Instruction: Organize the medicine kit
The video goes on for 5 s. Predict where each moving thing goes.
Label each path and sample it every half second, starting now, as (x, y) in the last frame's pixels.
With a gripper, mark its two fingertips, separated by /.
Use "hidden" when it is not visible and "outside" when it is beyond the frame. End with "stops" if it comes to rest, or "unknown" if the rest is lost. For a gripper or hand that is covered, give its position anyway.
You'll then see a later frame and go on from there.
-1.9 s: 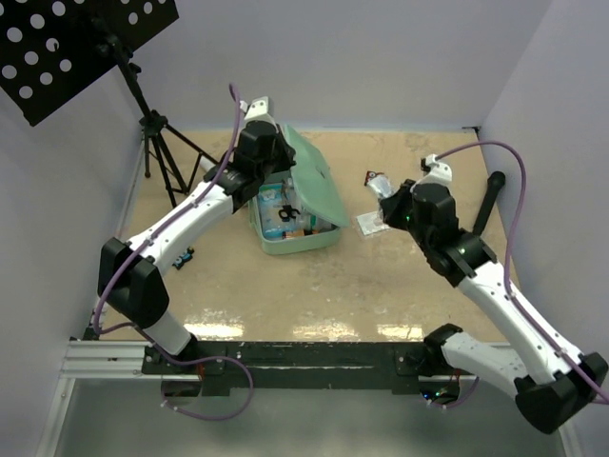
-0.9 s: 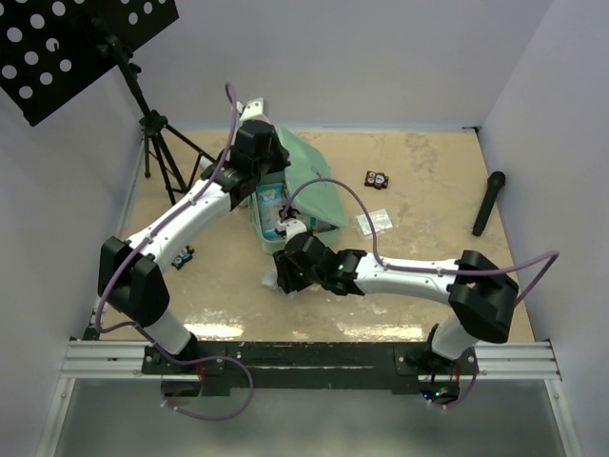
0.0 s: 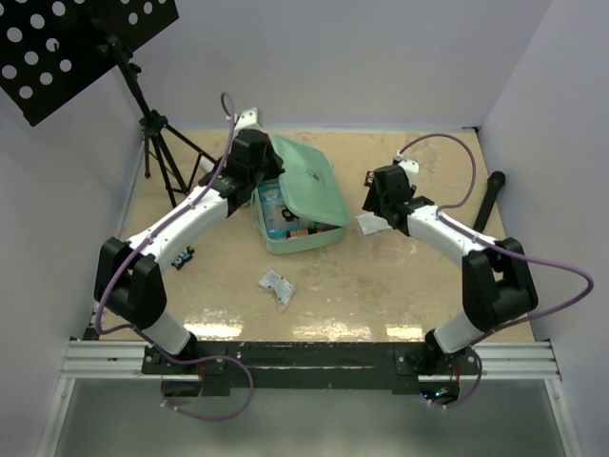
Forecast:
flat clear bag with white pad: (374, 223) (375, 222) (377, 223) (378, 227) (378, 228) (380, 228) (383, 230) (377, 232) (342, 252) (288, 301) (282, 308)
robot's right gripper: (372, 202)/(391, 208) (370, 213)/(388, 218) (377, 213)/(377, 213) (385, 198)/(385, 198) (361, 218)/(381, 224) (372, 218)/(389, 225) (381, 219)/(384, 220) (390, 210)/(390, 210) (338, 247)/(338, 247) (282, 290)/(282, 290) (273, 274)/(288, 267)

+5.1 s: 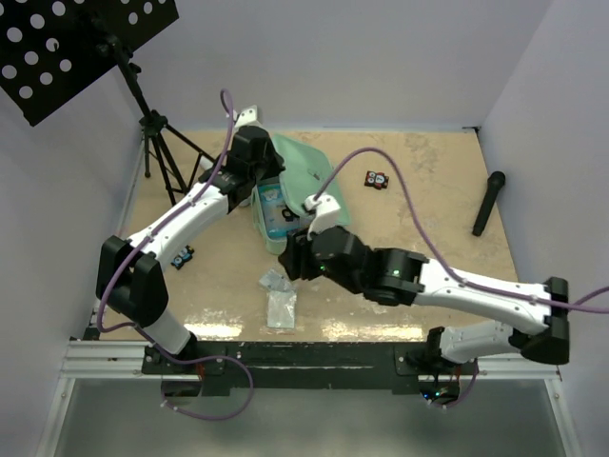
robot's left gripper: (281, 160)/(281, 160) (289, 153)/(289, 153) (291, 152)/(291, 152) (289, 151)/(297, 148) (274, 158)/(294, 152) (290, 169)/(309, 163) (303, 165)/(315, 161) (301, 170)/(309, 168) (279, 166)/(302, 159) (259, 229)/(281, 225) (251, 282)/(269, 279)
robot's right gripper: (280, 255)/(298, 248) (291, 217)/(318, 210) (299, 197)/(322, 191) (310, 190)/(311, 190) (326, 177)/(328, 176) (325, 178)/(327, 177) (324, 178)/(326, 178) (328, 179)/(330, 179) stops

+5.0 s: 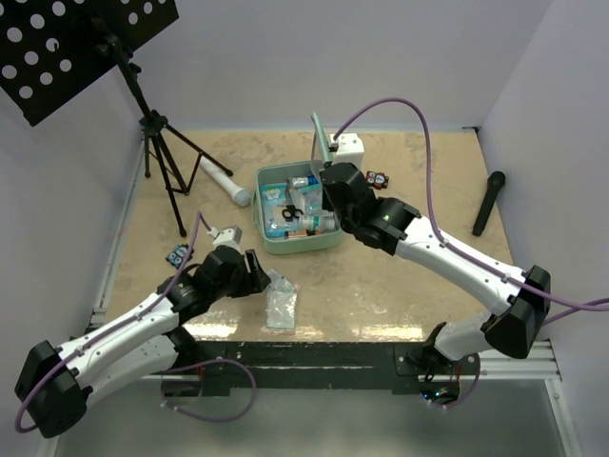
flat clear bag with white pad: (281, 309) (281, 309) (281, 308) (282, 304) (282, 251) (293, 203) (308, 162) (315, 152) (319, 158) hidden hidden
robot's left gripper: (251, 282)/(269, 279) (257, 302)/(271, 301) (261, 308)/(271, 307) (268, 307)/(268, 307) (275, 246)/(275, 246) (273, 176)/(273, 176) (302, 152)/(302, 152) (310, 157)/(310, 157) (317, 163)/(317, 163) (302, 153)/(310, 149) (243, 224)/(263, 215)

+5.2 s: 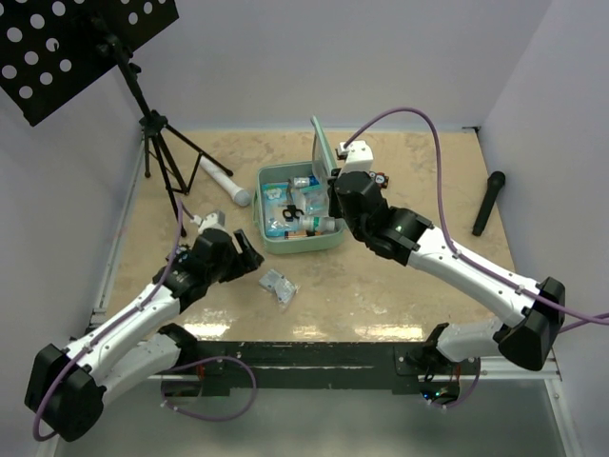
robot's left gripper: (241, 266)/(262, 258) (254, 292)/(273, 282) (265, 288)/(274, 284) (262, 286)/(262, 286) (260, 269)/(274, 269) (279, 279)/(279, 279) (283, 286)/(283, 286) (281, 285)/(281, 285) (258, 272)/(274, 266) (243, 292)/(256, 286) (254, 289)/(264, 284)

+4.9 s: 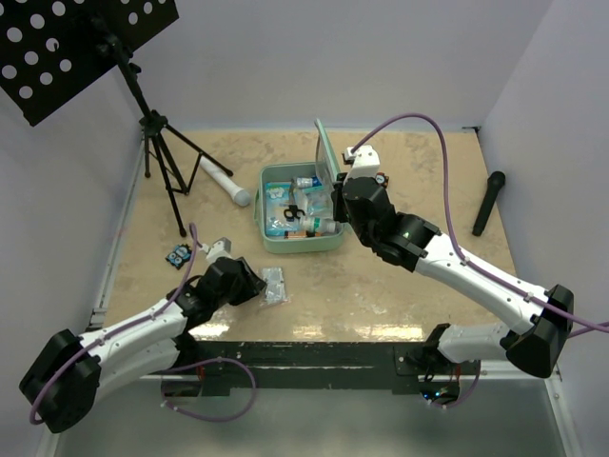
small clear bag of wipe sachets: (274, 287) (273, 287) (269, 287) (264, 285) (264, 284) (267, 284) (268, 284) (249, 284) (241, 282) stops
robot's left gripper: (252, 289)/(264, 284) (261, 286)/(261, 286) (257, 262)/(257, 262) (248, 257)/(265, 253) (233, 286)/(249, 282) (248, 282)/(257, 280) (259, 277)/(259, 277) (251, 270)/(251, 270) (255, 239)/(257, 238) (236, 277)/(253, 272) (239, 283)/(255, 279)

